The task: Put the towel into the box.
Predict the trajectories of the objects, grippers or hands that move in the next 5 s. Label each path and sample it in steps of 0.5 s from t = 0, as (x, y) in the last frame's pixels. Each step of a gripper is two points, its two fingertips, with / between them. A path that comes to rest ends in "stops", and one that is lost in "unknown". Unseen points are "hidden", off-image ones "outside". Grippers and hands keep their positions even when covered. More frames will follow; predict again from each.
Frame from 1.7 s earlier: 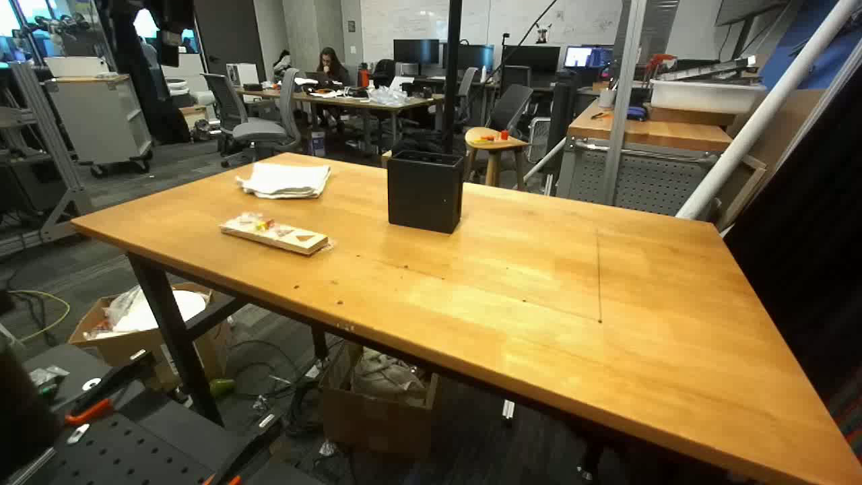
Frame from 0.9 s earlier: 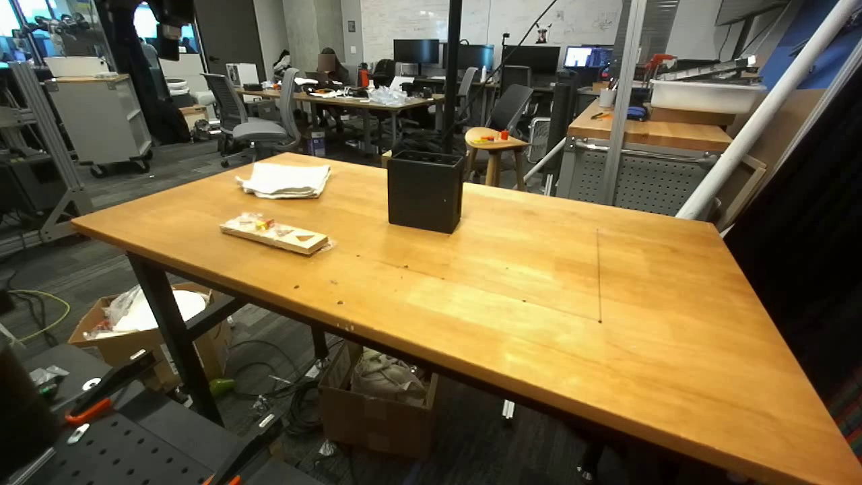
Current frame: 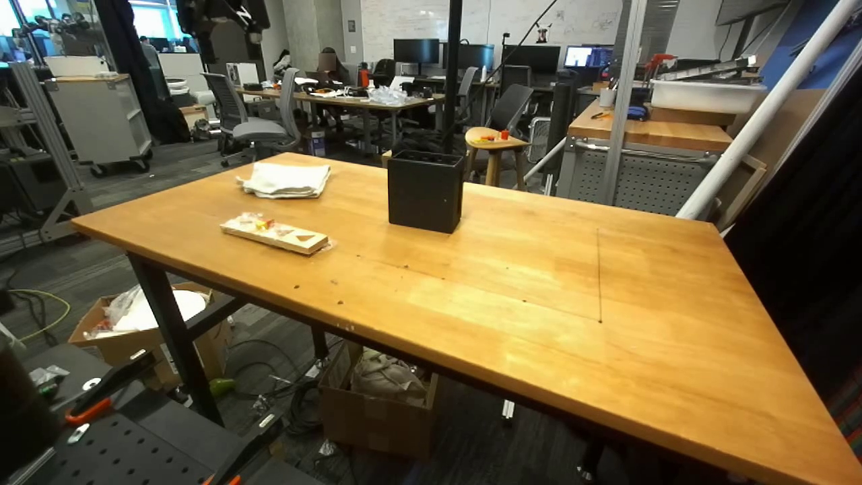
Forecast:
white towel: (285, 181) (285, 181) (285, 181) (285, 181) (285, 181) (284, 180) (279, 177) (276, 176) (286, 166) (312, 140) (353, 110)
gripper: (254, 60)/(212, 64) (292, 73)/(252, 79) (300, 96)/(262, 101) (308, 125)/(271, 130) (317, 166)/(283, 171) (317, 183)/(283, 187) (299, 179)/(283, 180) (287, 179)/(281, 179) (290, 162)/(285, 162) (311, 125)/(305, 125) (353, 94)/(347, 93)

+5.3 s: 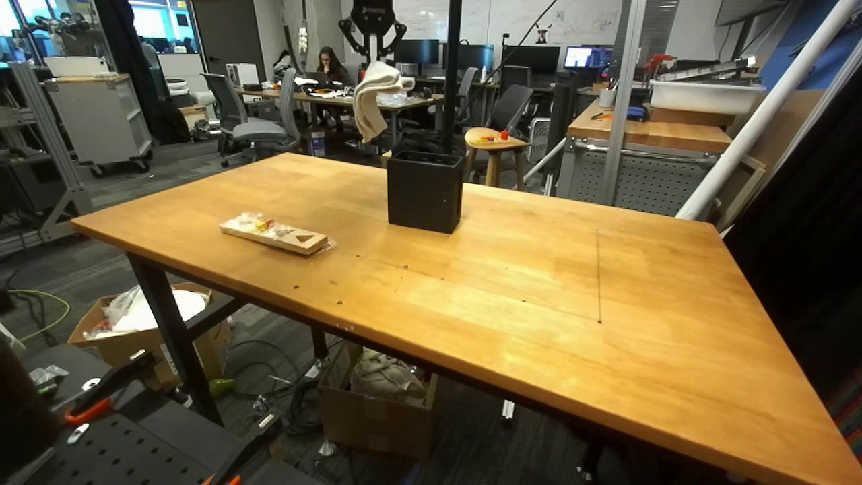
white towel: (377, 96) (405, 106) (426, 122) (428, 145) (415, 158) (397, 159) (387, 160) (382, 161) (381, 158) (380, 166) (380, 166)
black box: (426, 191) (426, 191) (426, 191) (426, 191) (417, 193) (402, 195) (392, 195) stops
gripper: (379, 77)/(372, 77) (411, 82)/(405, 82) (433, 107)/(426, 107) (431, 136)/(424, 135) (416, 162)/(410, 161) (399, 172)/(392, 170) (384, 186)/(378, 183) (382, 188)/(376, 186) (391, 149)/(384, 147) (395, 116)/(365, 112) (387, 105)/(372, 104)

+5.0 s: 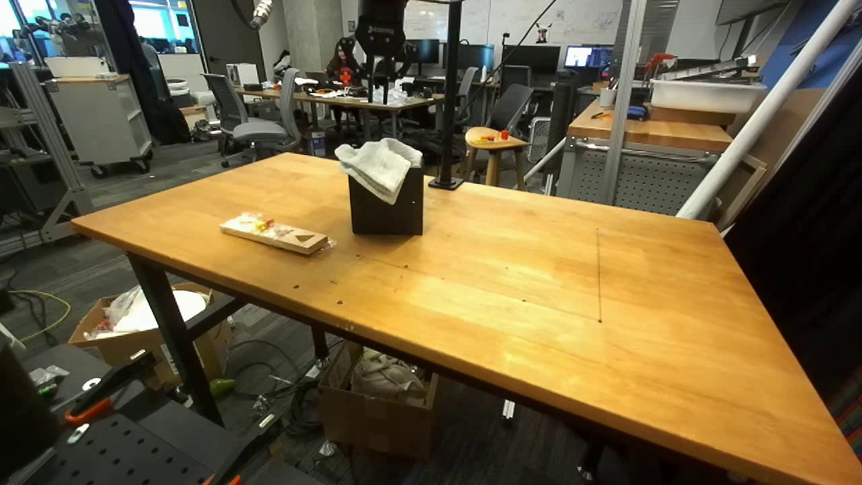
white towel: (380, 166) (380, 166) (380, 166) (380, 167) (384, 169) (385, 167) (385, 161) (385, 160) (385, 157) (386, 151) (387, 148)
gripper: (387, 105)/(372, 104) (379, 108)/(378, 108) (378, 133)/(377, 133) (379, 154)/(378, 153) (390, 162)/(389, 162) (384, 172)/(382, 171) (381, 185)/(379, 184) (380, 189)/(378, 188) (385, 167)/(384, 167) (389, 131)/(388, 130) (367, 127)/(366, 126)

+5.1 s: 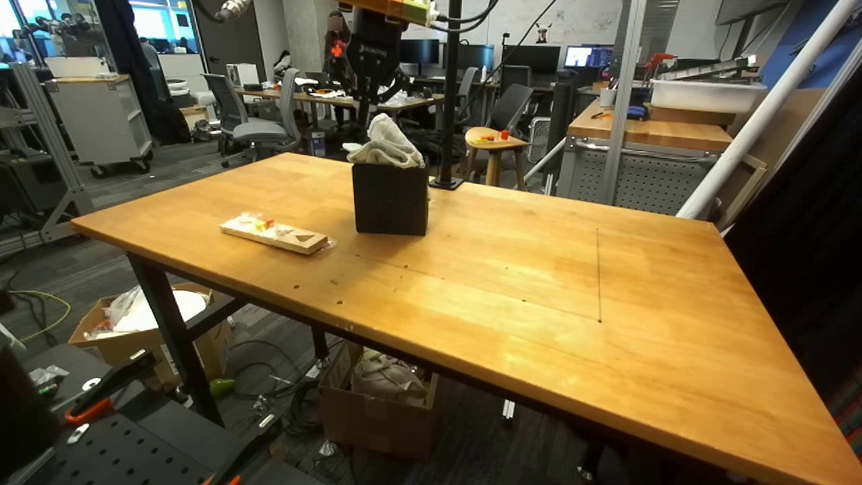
white towel: (387, 148) (387, 148) (389, 151) (389, 152) (389, 153) (389, 155) (388, 162) (388, 167) (389, 172) hidden hidden
gripper: (364, 128)/(363, 128) (351, 143)/(350, 142) (361, 155)/(360, 155) (386, 154)/(385, 153) (399, 147)/(398, 146) (394, 152)/(392, 152) (386, 164)/(385, 164) (388, 177)/(387, 176) (389, 192)/(388, 191) (387, 204)/(386, 204) (385, 178)/(383, 178)

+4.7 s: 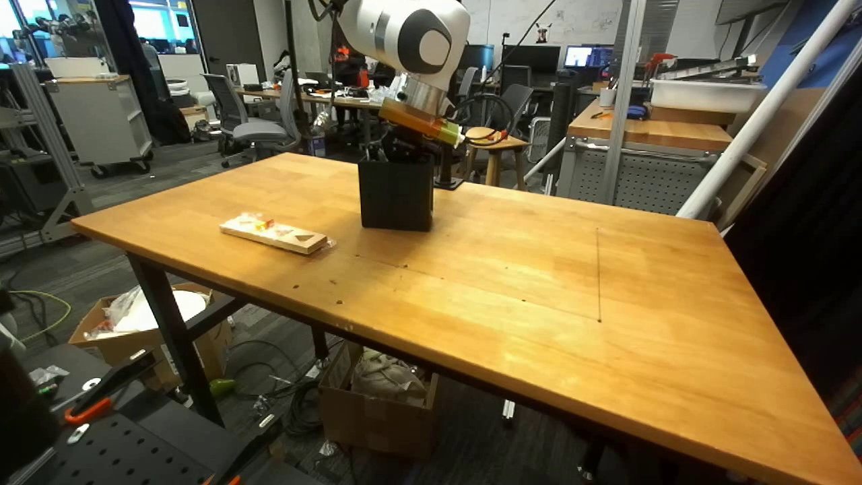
gripper: (386, 198)/(385, 198) (381, 156)/(379, 156) (365, 128)/(363, 128) (356, 129)/(355, 129) (358, 146)/(357, 145) (365, 148)/(364, 148) (370, 152)/(368, 152) (375, 157)/(373, 156) (374, 162)/(372, 162) (376, 165)/(374, 164) (382, 167)/(380, 167)

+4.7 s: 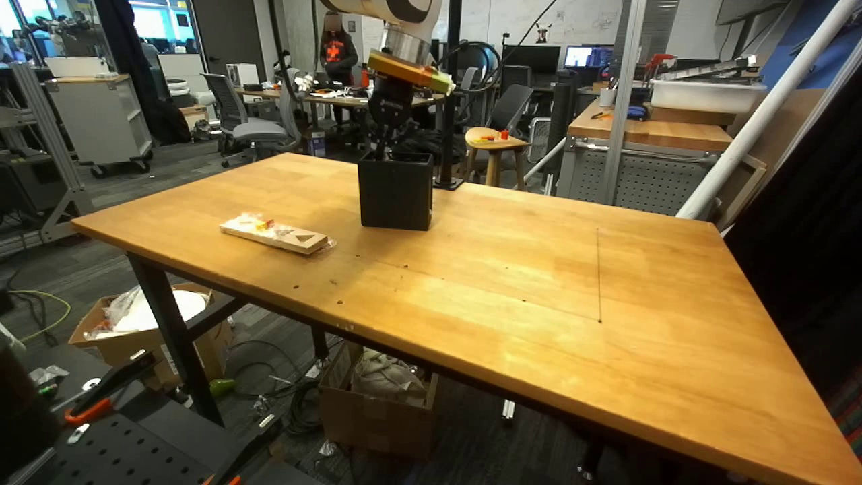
gripper: (378, 165)/(377, 165) (381, 169)/(379, 168) (376, 178)/(375, 178) (376, 181)/(375, 181) (376, 183)/(375, 183) (380, 189)/(379, 188) (382, 196)/(380, 195) (382, 196)/(381, 196) (404, 169)/(403, 169) (417, 127)/(415, 126) (424, 107)/(412, 105)

